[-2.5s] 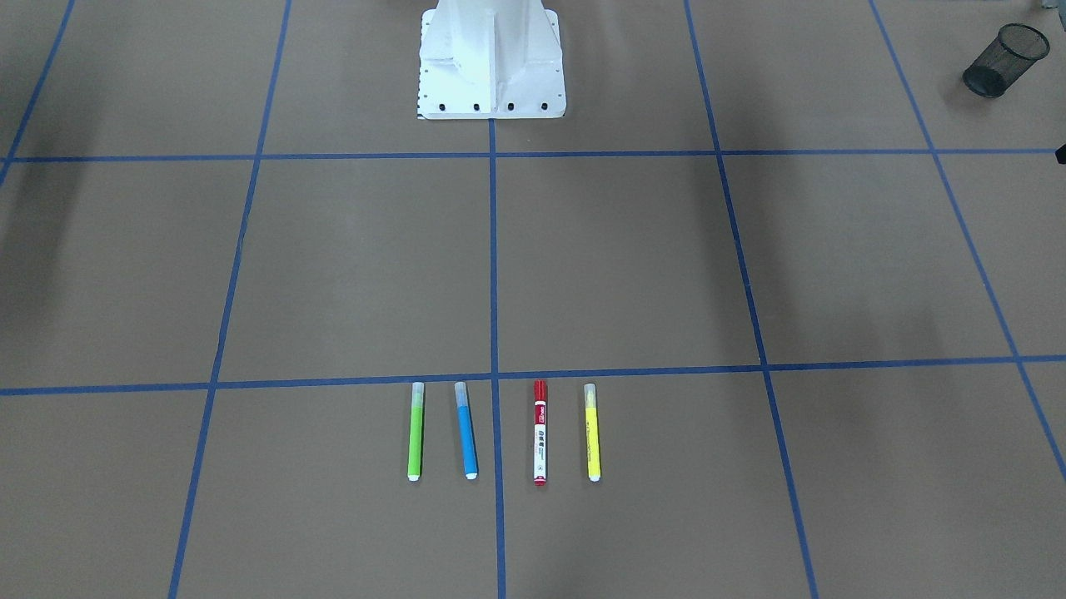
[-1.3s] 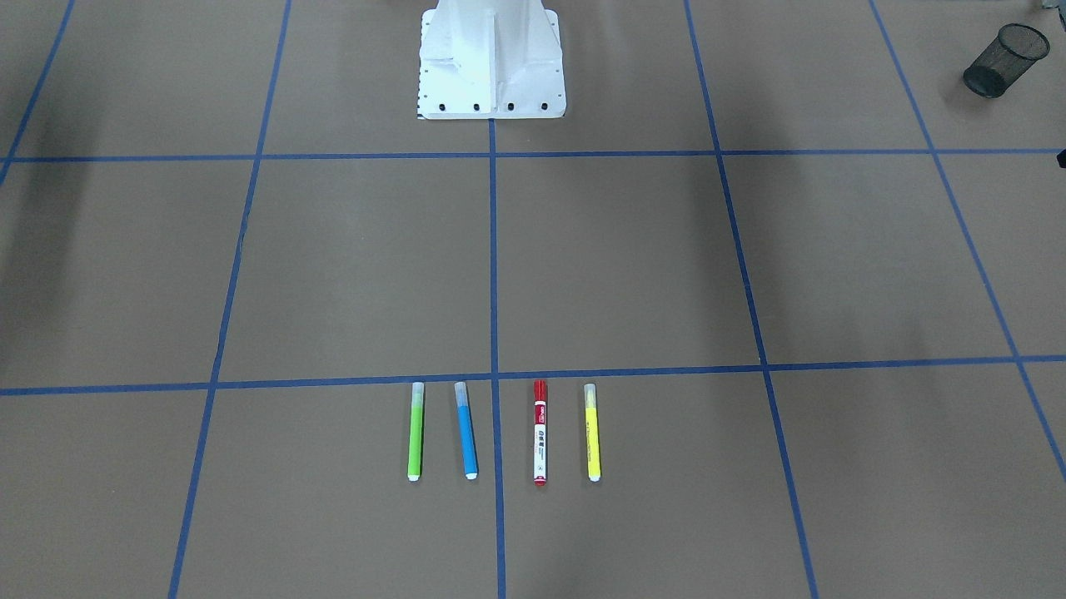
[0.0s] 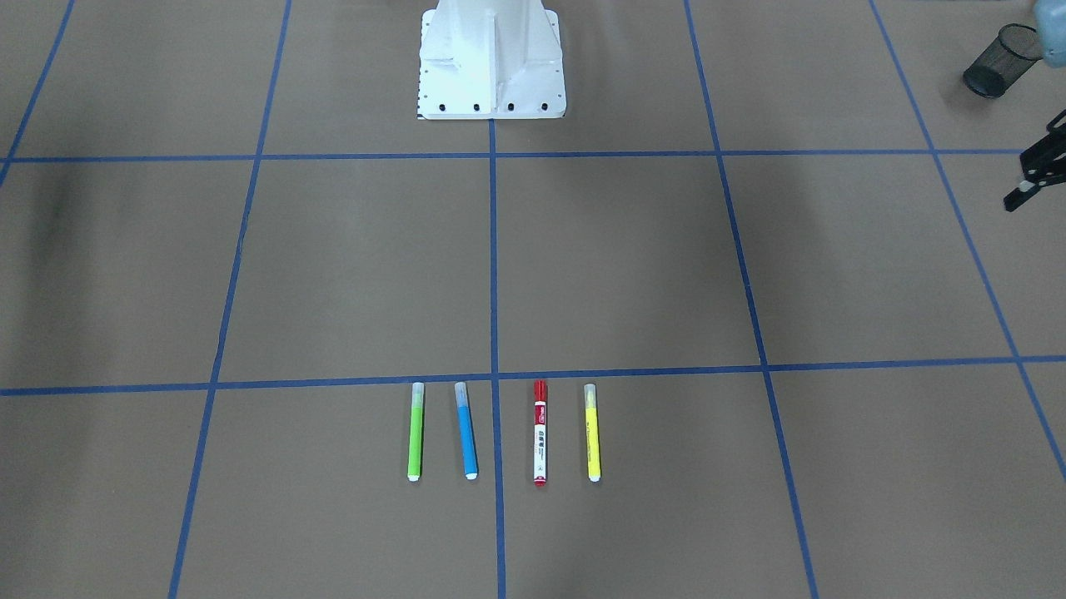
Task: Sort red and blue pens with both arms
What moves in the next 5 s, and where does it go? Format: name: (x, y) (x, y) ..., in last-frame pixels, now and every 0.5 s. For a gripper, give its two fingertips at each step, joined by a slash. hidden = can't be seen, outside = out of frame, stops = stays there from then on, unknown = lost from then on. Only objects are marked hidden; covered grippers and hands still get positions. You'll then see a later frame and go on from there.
robot's left gripper: (1055, 252)/(987, 220) (899, 279)/(837, 246) (740, 315)/(680, 284) (646, 364)/(585, 340) (593, 405)/(530, 387) (560, 418)/(500, 404) (523, 402)/(482, 393) (532, 413)/(490, 405) (543, 418)/(502, 411) (546, 413)/(507, 406) (539, 408)/(508, 402)
robot's right gripper: outside (6, 280)/outside (88, 302)/(9, 332) (98, 303)/(21, 333) (101, 303)/(24, 333) (104, 302)/(27, 333) stops

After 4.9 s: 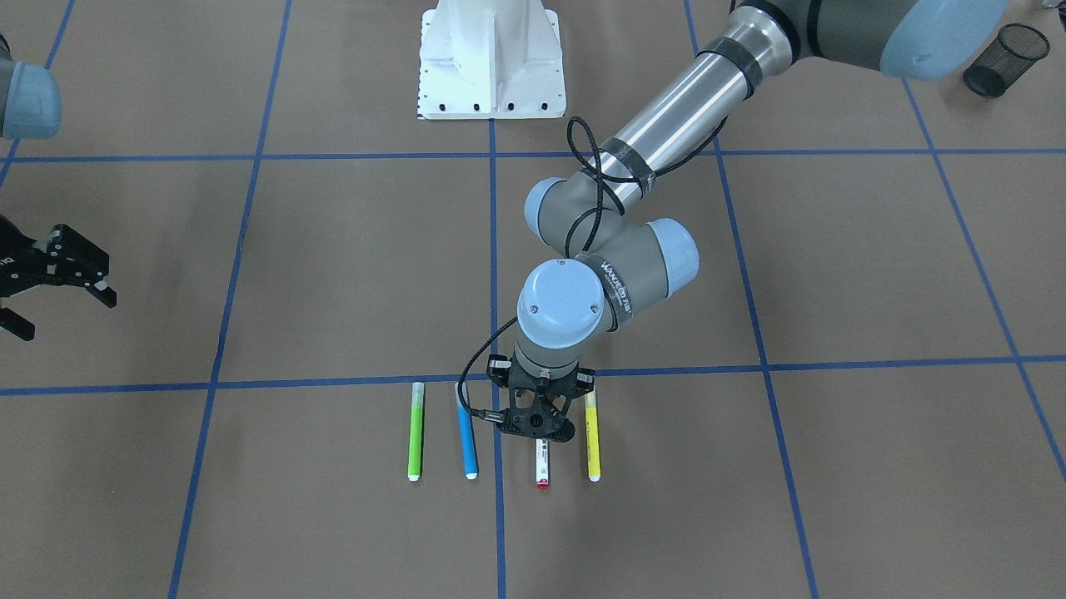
red and white pen: (541, 436) (541, 436) (532, 435) (515, 433) (537, 399) (630, 329) (769, 245) (901, 205) hidden hidden hidden
robot's left gripper: (540, 409)/(506, 402) (541, 406)/(515, 401) (535, 403)/(518, 400) (521, 398)/(508, 395) (523, 365)/(510, 361) (620, 299)/(607, 295) (762, 216)/(749, 211) (927, 167)/(913, 163) outside/(1057, 123) outside outside

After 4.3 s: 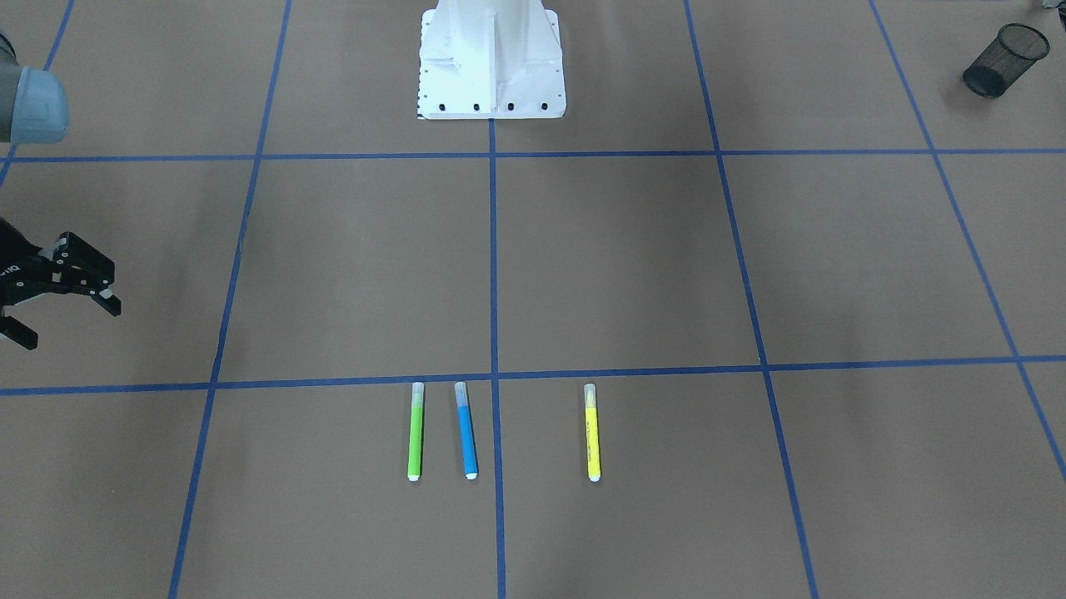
red and white pen: hidden hidden hidden hidden hidden (1019, 13) (1019, 22) (1018, 34) (1006, 60) stops
robot's left gripper: outside outside outside outside/(1045, 2) outside (977, 11)/(983, 16) (974, 26)/(979, 32) (975, 40)/(980, 46) (977, 34)/(993, 53) (1011, 25)/(1038, 51) outside

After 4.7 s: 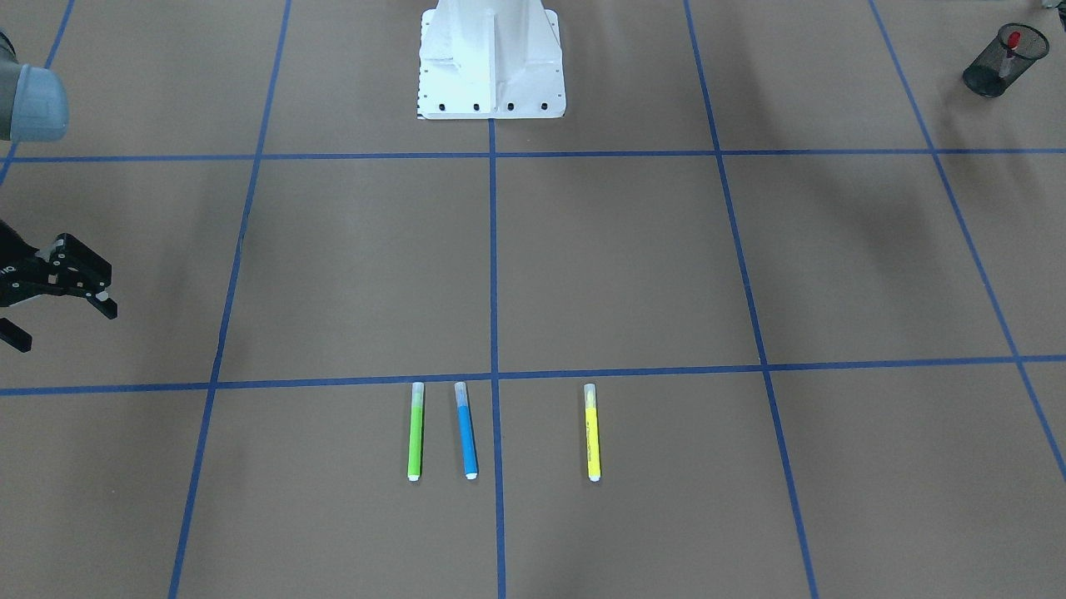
robot's left gripper: (1043, 25)/outside outside outside outside outside stops
robot's right gripper: (112, 315)/(33, 346) (111, 316)/(32, 346) (110, 318)/(32, 346) (115, 318)/(37, 345) (182, 317)/(108, 341) (306, 335)/(235, 350) (448, 365)/(379, 373) (492, 372)/(428, 380) (488, 381)/(429, 388) (475, 389)/(446, 392) (472, 391)/(447, 395)

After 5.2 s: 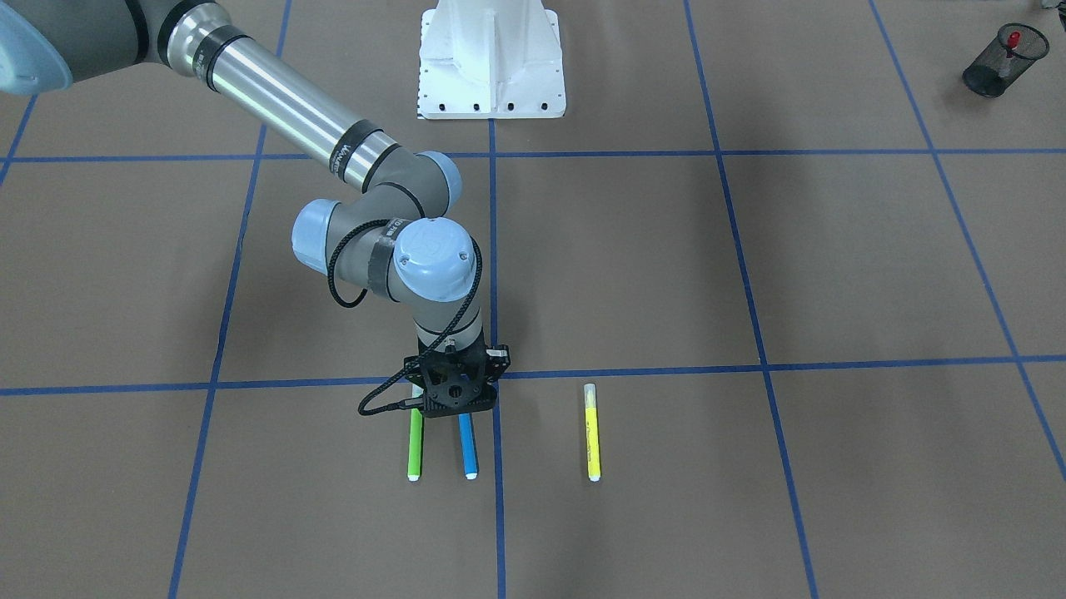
blue pen: (466, 431) (471, 432) (476, 434) (442, 439) (337, 444) (222, 444) hidden hidden hidden hidden hidden
robot's right gripper: (469, 392)/(448, 395) (467, 392)/(454, 394) (475, 394)/(464, 395) (462, 387)/(450, 389) (356, 395)/(343, 395) (184, 368)/(170, 368) (35, 303)/(22, 303) outside outside outside outside

